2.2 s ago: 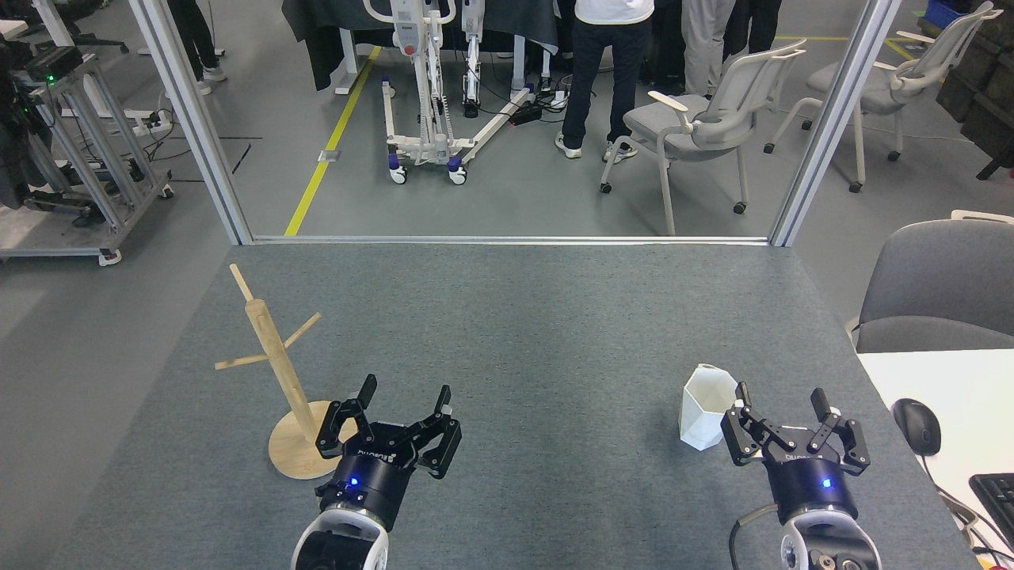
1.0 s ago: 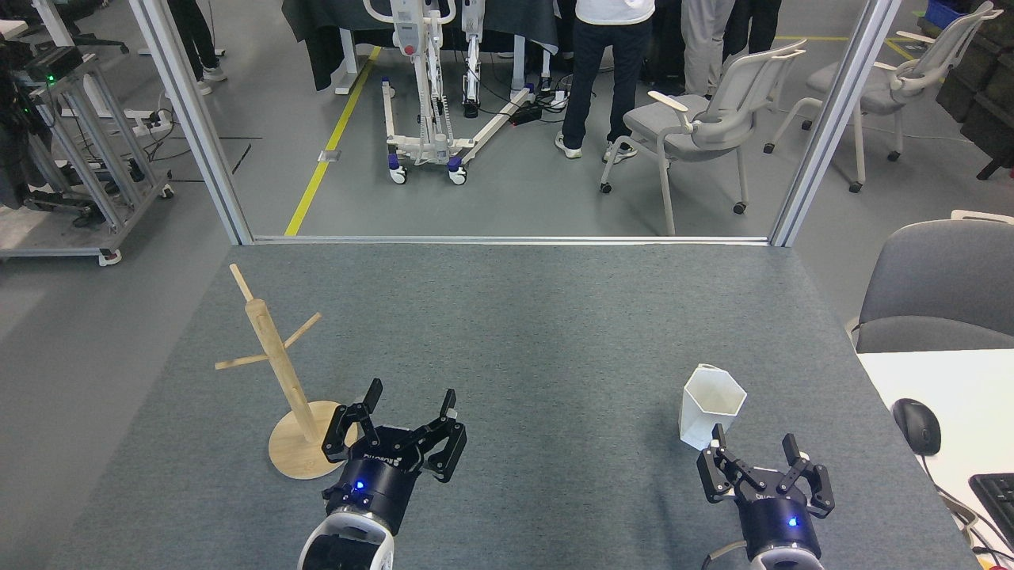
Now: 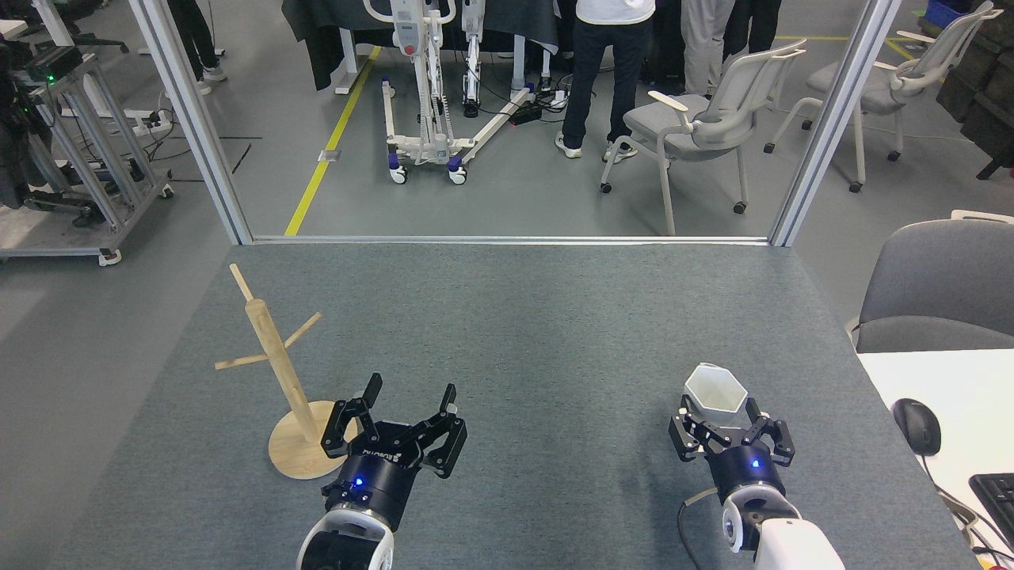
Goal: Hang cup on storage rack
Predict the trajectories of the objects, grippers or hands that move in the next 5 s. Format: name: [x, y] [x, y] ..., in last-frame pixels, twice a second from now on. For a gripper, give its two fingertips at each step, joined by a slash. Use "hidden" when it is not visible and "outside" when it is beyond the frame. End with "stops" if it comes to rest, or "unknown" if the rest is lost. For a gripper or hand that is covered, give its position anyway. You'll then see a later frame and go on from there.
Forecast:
white faceted cup: [711, 404] [711, 402] [710, 401] [715, 390] [718, 357] [693, 324] [634, 310] [594, 309] [559, 312] [551, 311] [551, 310]
robot's left gripper: [383, 376]/[450, 386] [385, 376]/[453, 386] [385, 370]/[454, 379] [385, 370]/[453, 380] [386, 368]/[455, 378] [428, 374]/[494, 397] [496, 393]/[565, 409] [501, 383]/[569, 394] [534, 351]/[602, 370] [529, 347]/[594, 363] [520, 328]/[584, 343]
robot's right gripper: [750, 405]/[690, 402] [747, 393]/[688, 392] [738, 384]/[694, 383] [711, 372]/[699, 372] [745, 332]/[737, 334] [694, 291]/[692, 292] [635, 278]/[633, 278] [601, 277]/[598, 278] [564, 284]/[561, 285] stops

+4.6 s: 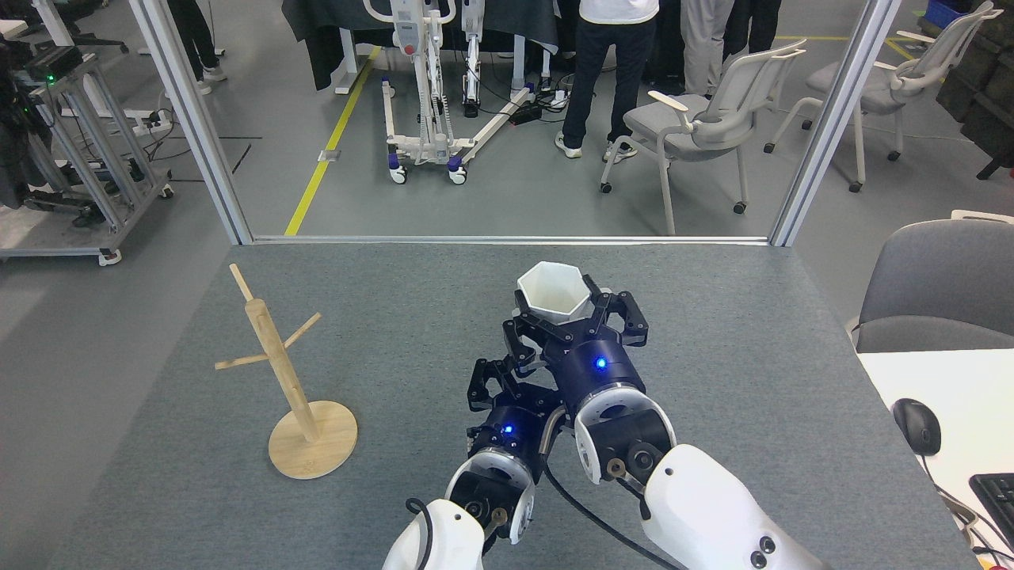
white faceted cup: [551, 310] [550, 310] [553, 310] [560, 307] [558, 293] [551, 300] [529, 315] [446, 347] [347, 374] [282, 390] [240, 404]
robot's left gripper: [526, 342]/[591, 357] [522, 322]/[579, 336] [547, 318]/[564, 322] [566, 318]/[570, 320] [568, 303]/[572, 304] [566, 305]/[567, 305] [534, 326]/[534, 326] [450, 343]/[450, 343] [351, 375]/[351, 375] [295, 391]/[295, 391] [240, 407]/[240, 407]
robot's right gripper: [557, 284]/[554, 284] [555, 287]/[551, 287] [570, 283]/[540, 289] [601, 282]/[528, 294] [595, 263]/[518, 278] [587, 232]/[506, 251] [615, 201]/[529, 215] [745, 200]/[673, 206] [791, 354]/[732, 356] [794, 400]/[735, 402] [827, 350]/[757, 348]

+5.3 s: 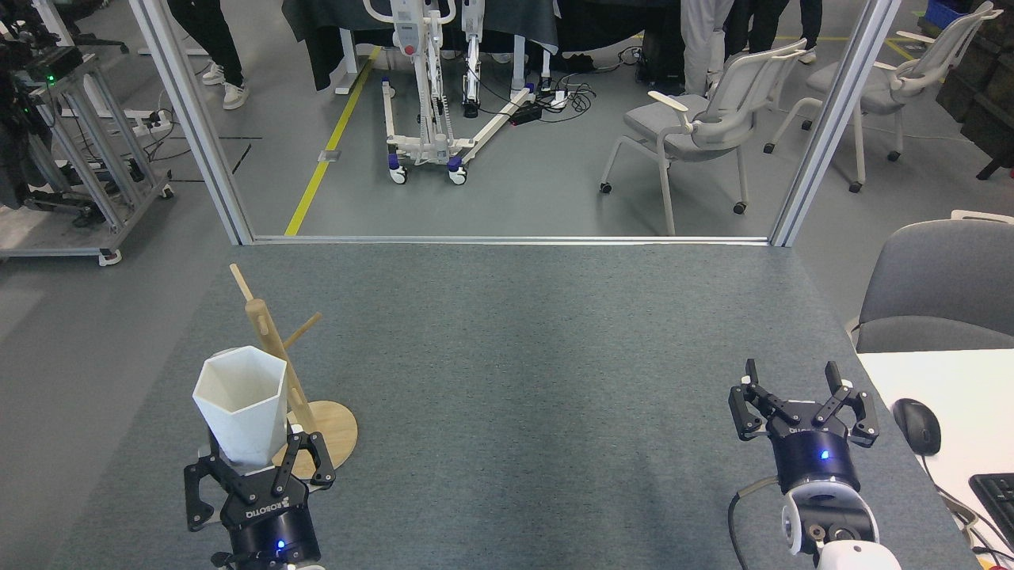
white faceted cup: [242, 405] [220, 396] [212, 385] [217, 387] [225, 391] [233, 392] [241, 395] [238, 407] [245, 400] [252, 404] [252, 405]
robot's left gripper: [242, 407]/[242, 407] [218, 400]/[218, 400] [210, 389]/[210, 389] [214, 391]/[214, 391] [220, 395]/[220, 395] [225, 394]/[225, 394] [196, 415]/[273, 401] [192, 421]/[270, 404] [219, 441]/[294, 429] [389, 453]/[457, 471] [479, 354]/[549, 377]
robot's right gripper: [830, 368]/[756, 365] [828, 372]/[755, 369] [824, 377]/[751, 375] [827, 377]/[754, 375] [828, 374]/[754, 372] [827, 373]/[753, 370] [825, 374]/[752, 372] [825, 375]/[752, 373] [824, 373]/[751, 370] [834, 374]/[762, 367] [852, 396]/[780, 387]

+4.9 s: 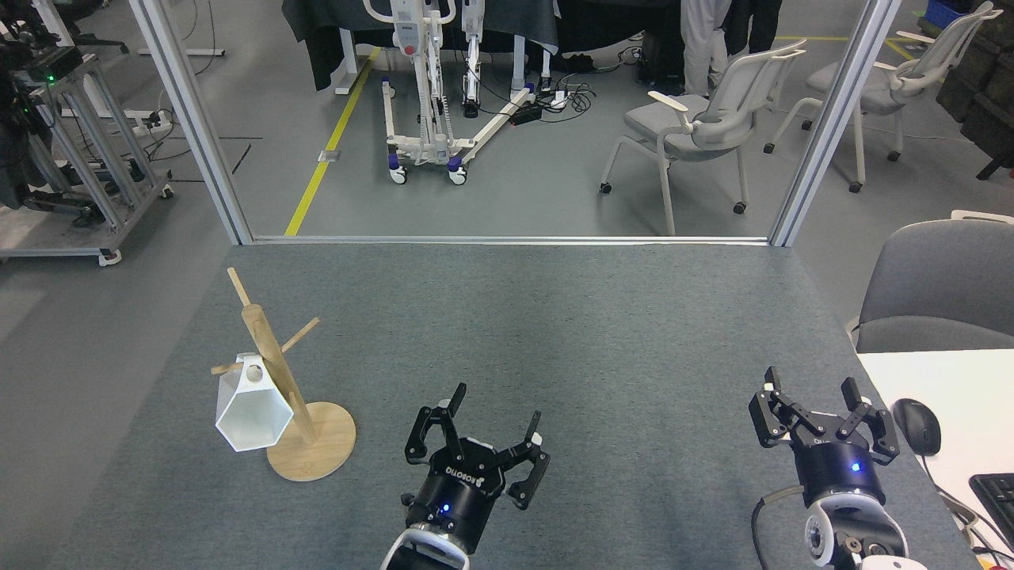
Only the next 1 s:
robot's left gripper: [469, 381]/[538, 407] [470, 336]/[539, 353] [448, 336]/[516, 349]
robot's right gripper: [848, 384]/[777, 374] [859, 417]/[784, 408] [859, 401]/[786, 392]

